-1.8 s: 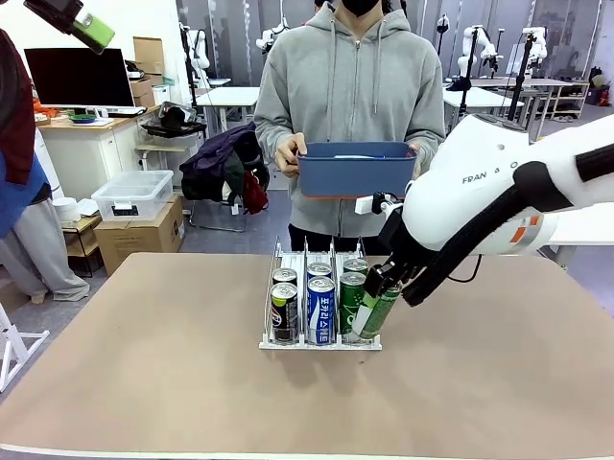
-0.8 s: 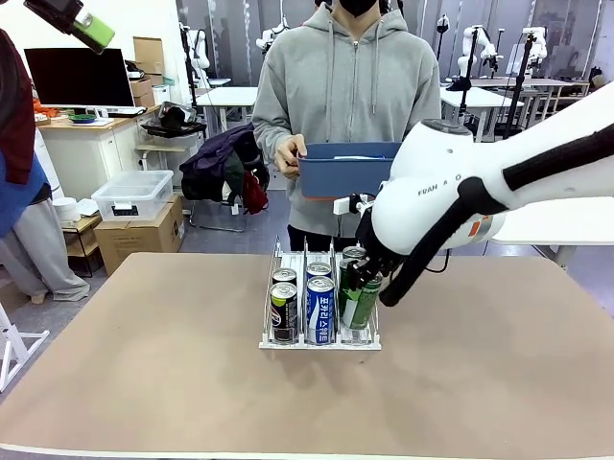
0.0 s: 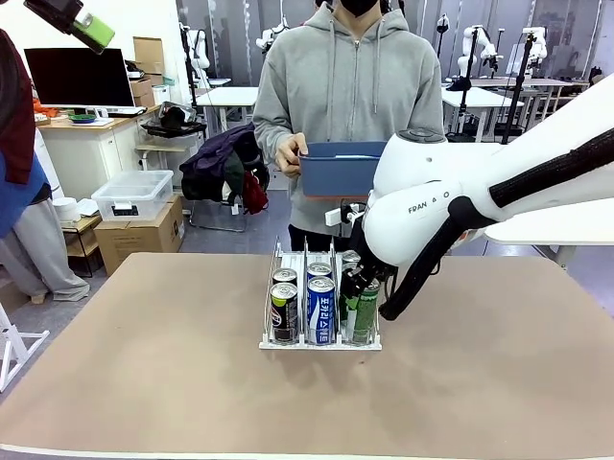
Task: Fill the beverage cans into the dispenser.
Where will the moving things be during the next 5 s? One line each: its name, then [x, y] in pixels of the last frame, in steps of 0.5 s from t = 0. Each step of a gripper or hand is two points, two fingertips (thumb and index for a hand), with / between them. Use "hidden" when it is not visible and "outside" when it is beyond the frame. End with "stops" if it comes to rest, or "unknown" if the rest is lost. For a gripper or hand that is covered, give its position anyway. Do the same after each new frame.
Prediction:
robot's right gripper: [376, 290]/[350, 304] [378, 278]/[346, 293] [380, 278]/[347, 292] [376, 274]/[345, 289] [386, 228]/[360, 240] [429, 196]/[405, 204] [456, 174]/[433, 178] [484, 148]/[463, 151] [508, 97]/[486, 103] [513, 70]/[492, 76] [513, 59]/[491, 64]

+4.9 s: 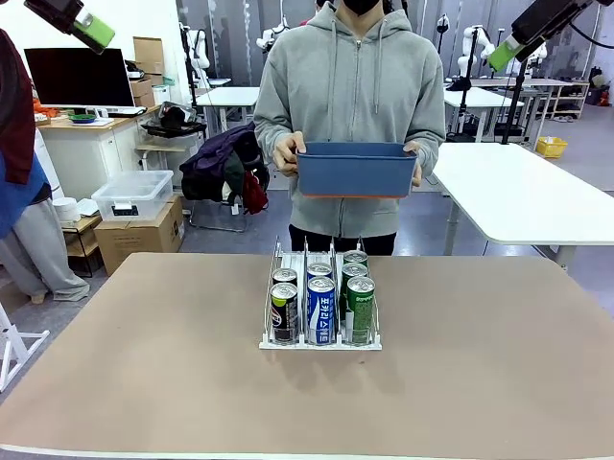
blue Pocari Sweat can: hidden hidden hidden [314, 142] [226, 116] [211, 112] [221, 115] stops
blue plastic bin: [356, 169] [353, 168] [351, 166] [348, 165] [346, 162] [348, 162] [356, 166] stops
hand on the left: [304, 151]/[296, 161] [316, 150]/[314, 158] [328, 148]/[332, 154] [308, 138]/[306, 145] [240, 112]/[211, 127] [229, 107]/[194, 125] [237, 110]/[203, 129] stops
hand on the right: [404, 148]/[415, 173] [402, 146]/[413, 172] [400, 145]/[410, 171] [398, 143]/[407, 169] [394, 140]/[404, 167] [395, 140]/[407, 168] [405, 143]/[417, 170] [408, 146]/[420, 174] [407, 146]/[419, 174] stops
robot's left gripper: [111, 46]/[106, 50] [111, 46]/[106, 50] [111, 46]/[106, 50] [111, 46]/[106, 50] [111, 46]/[106, 50] [111, 46]/[106, 50] [111, 46]/[106, 50] [111, 46]/[106, 50] [117, 51]/[110, 54] [162, 71]/[143, 62] [196, 90]/[174, 77]

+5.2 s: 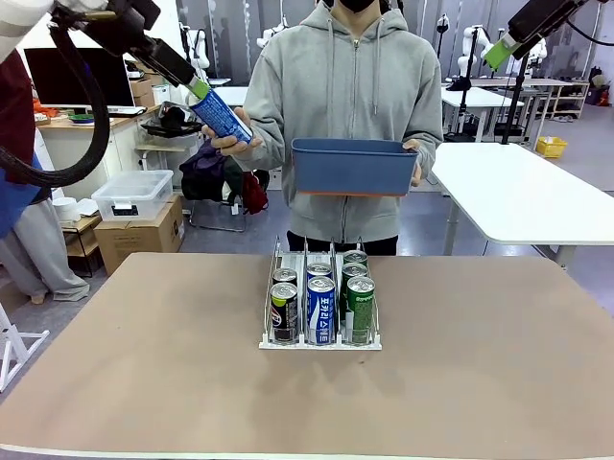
blue Pocari Sweat can: [221, 117] [219, 115] [214, 114] [214, 113] [214, 113] [212, 112] [209, 112] stops
blue plastic bin: [354, 167] [354, 167] [354, 167] [354, 167] [354, 168] [353, 168] [353, 168] [354, 168] [354, 167] [347, 165] [341, 165]
hand on the left: [237, 109]/[204, 129] [234, 108]/[202, 128] [230, 106]/[200, 126] [230, 105]/[200, 126] [230, 103]/[201, 126] [228, 103]/[198, 125] [226, 103]/[197, 125] [226, 103]/[197, 125] [225, 103]/[197, 126] [252, 118]/[244, 152] [288, 137]/[283, 173]
hand on the right: [404, 146]/[414, 172] [404, 146]/[414, 172] [403, 147]/[414, 173] [404, 147]/[415, 173] [404, 147]/[415, 173] [403, 147]/[415, 174] [403, 147]/[414, 174] [404, 147]/[415, 174] [404, 146]/[415, 174] [398, 144]/[409, 172] [391, 144]/[401, 172]
robot's left gripper: [204, 96]/[181, 84] [211, 106]/[188, 94] [216, 109]/[192, 98] [218, 113]/[194, 103] [217, 114]/[198, 106] [212, 113]/[204, 109] [206, 111]/[205, 111] [212, 113]/[196, 106] stops

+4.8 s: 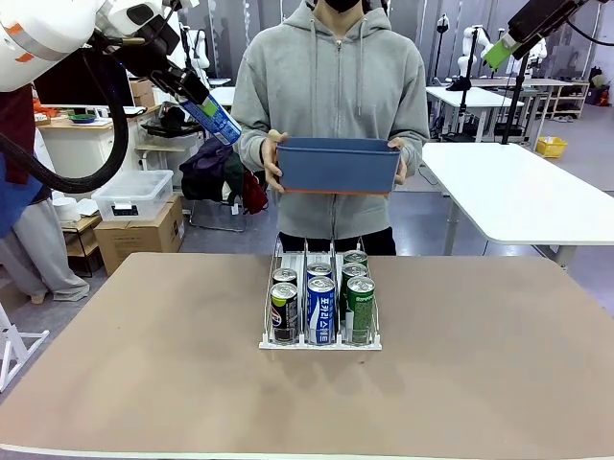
blue Pocari Sweat can: [208, 114] [209, 118] [209, 123] [208, 147] [210, 185] [210, 187] [230, 210] [249, 236] [269, 266] [281, 284] [290, 295]
blue plastic bin: [339, 165] [344, 166] [350, 168] [352, 168] [354, 168] stops
hand on the left: [286, 136]/[280, 172] [291, 139]/[286, 174] [297, 142]/[292, 176] [301, 144]/[295, 177] [302, 144]/[297, 177] stops
hand on the right: [389, 144]/[399, 172] [395, 145]/[405, 172] [401, 147]/[410, 173] [404, 147]/[413, 173] stops
robot's left gripper: [212, 115]/[197, 108] [212, 115]/[197, 108] [213, 116]/[197, 109] [212, 144]/[192, 138] [219, 186]/[199, 181] [216, 182]/[195, 177] [234, 193]/[207, 194] [261, 237]/[234, 229] [283, 273]/[259, 261] [285, 278]/[261, 266] [290, 286]/[263, 275]

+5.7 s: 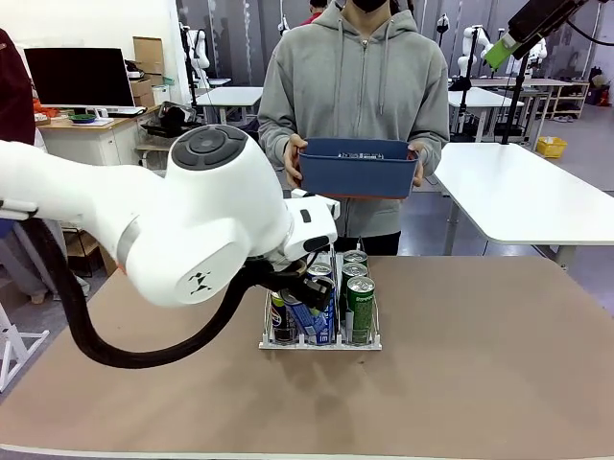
blue Pocari Sweat can: [302, 310] [307, 310] [312, 310] [317, 311] [321, 309] [319, 299] [323, 306] [319, 311] stops
blue Pocari Sweat can: [320, 310] [321, 310] [321, 310] [322, 303] [323, 297] hidden [323, 289] stops
blue Pocari Sweat can: [319, 293] [319, 293] [319, 293] hidden hidden hidden hidden hidden [319, 280] stops
robot's left gripper: [315, 311]/[289, 298] [323, 312]/[298, 299] [325, 311]/[300, 299] [326, 311]/[300, 299] [335, 308]/[310, 297] [331, 292]/[306, 283] [336, 304]/[311, 295] [339, 301]/[302, 288] [345, 281]/[303, 267] [343, 285]/[302, 272] [345, 285]/[305, 272]

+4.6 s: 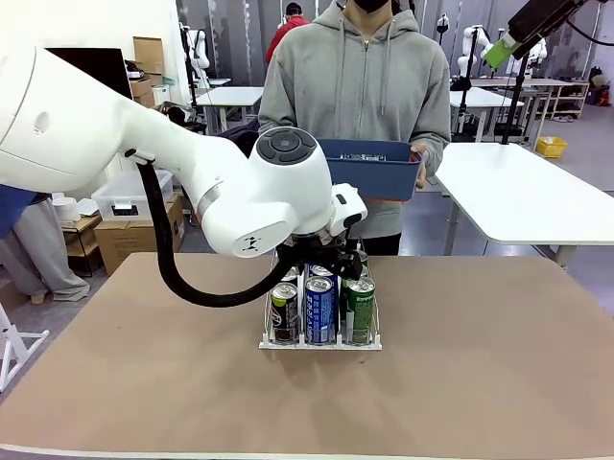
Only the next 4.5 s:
black Pepsi can: [363, 164] [363, 164] [362, 164] [362, 163] [353, 158] [331, 127] [273, 93] [234, 111] [232, 119] [240, 125]
blue plastic bin: [361, 170] [361, 170] [360, 168] [360, 166] [354, 166] [352, 166] [350, 162] [346, 160] [352, 161] [357, 164]
hand on the left: [309, 145]/[303, 178] [309, 145]/[303, 178] [308, 145]/[302, 177] [309, 142]/[301, 174] [326, 147]/[329, 161] [322, 122]/[335, 125] [279, 89]/[277, 100] [253, 104]/[223, 126] [254, 113]/[218, 132] [262, 120]/[224, 138]
hand on the right: [411, 149]/[420, 175] [411, 149]/[420, 175] [410, 147]/[419, 173] [409, 146]/[419, 172] [404, 145]/[414, 171] [402, 144]/[412, 171] [400, 143]/[409, 170] [395, 141]/[405, 168] [401, 141]/[411, 169] [407, 145]/[416, 173]
robot's left gripper: [344, 285]/[303, 272] [345, 281]/[304, 269] [258, 233]/[227, 218] [211, 166]/[190, 151] [182, 140]/[165, 125] [175, 125]/[156, 110] stops

